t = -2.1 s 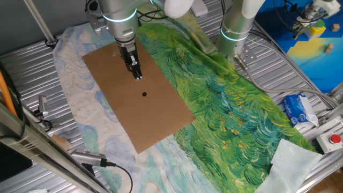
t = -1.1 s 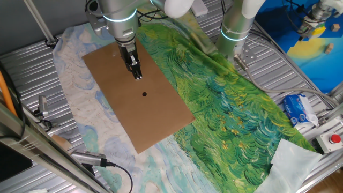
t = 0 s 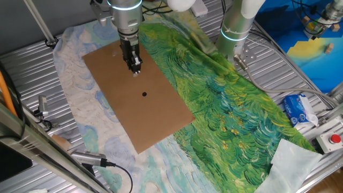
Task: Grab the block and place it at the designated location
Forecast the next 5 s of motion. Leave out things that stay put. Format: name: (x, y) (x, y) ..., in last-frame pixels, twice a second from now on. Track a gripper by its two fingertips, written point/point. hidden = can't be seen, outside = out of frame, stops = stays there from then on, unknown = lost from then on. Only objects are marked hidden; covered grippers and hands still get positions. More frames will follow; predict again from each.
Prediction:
robot gripper: (135, 74)/(139, 70) (132, 72)/(140, 66) (132, 73)/(140, 67) (132, 73)/(140, 67) (132, 73)/(140, 67) (133, 73)/(140, 67) (132, 73)/(140, 67) (132, 69)/(138, 64) (135, 60)/(140, 54) (139, 54)/(144, 49) (140, 55)/(146, 49)

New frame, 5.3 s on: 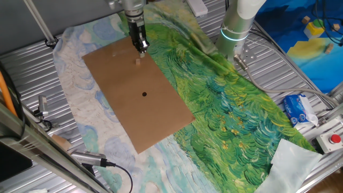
robot gripper: (141, 56)/(147, 50) (141, 57)/(147, 51) (141, 57)/(147, 51) (141, 57)/(146, 52) (141, 56)/(145, 54) (141, 55)/(145, 54) (143, 46)/(147, 44) (142, 48)/(146, 45) (132, 54)/(137, 51) (133, 57)/(138, 54) (136, 60)/(140, 57)

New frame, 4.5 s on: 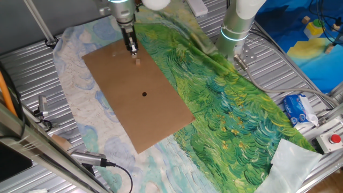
robot gripper: (133, 57)/(138, 54) (136, 60)/(140, 57) (136, 60)/(140, 58) (136, 61)/(140, 59) (136, 61)/(140, 60) (136, 62)/(141, 61) (137, 64)/(142, 62) (136, 62)/(141, 61) stops

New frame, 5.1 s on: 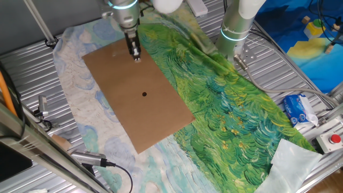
small wooden block: (137, 60) (135, 69) (138, 70) (138, 71) (139, 71) (139, 71) (139, 70) (140, 74) (140, 78) (141, 85) (143, 93)
robot gripper: (135, 61)/(140, 60) (132, 71)/(137, 70) (136, 72)/(141, 70) (136, 73)/(141, 71) (137, 73)/(141, 71) (137, 72)/(142, 71) (137, 72)/(142, 70) (138, 75)/(142, 73) (138, 79)/(143, 77) (139, 87)/(144, 85) (140, 94)/(145, 92)

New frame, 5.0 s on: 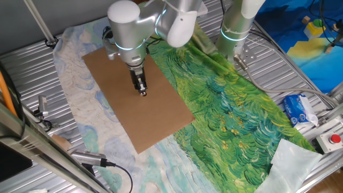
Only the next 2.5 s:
robot gripper: (140, 94)/(145, 92) (140, 95)/(145, 93) (141, 95)/(146, 94) (140, 91)/(146, 90) (139, 87)/(145, 85) (138, 84)/(145, 82)

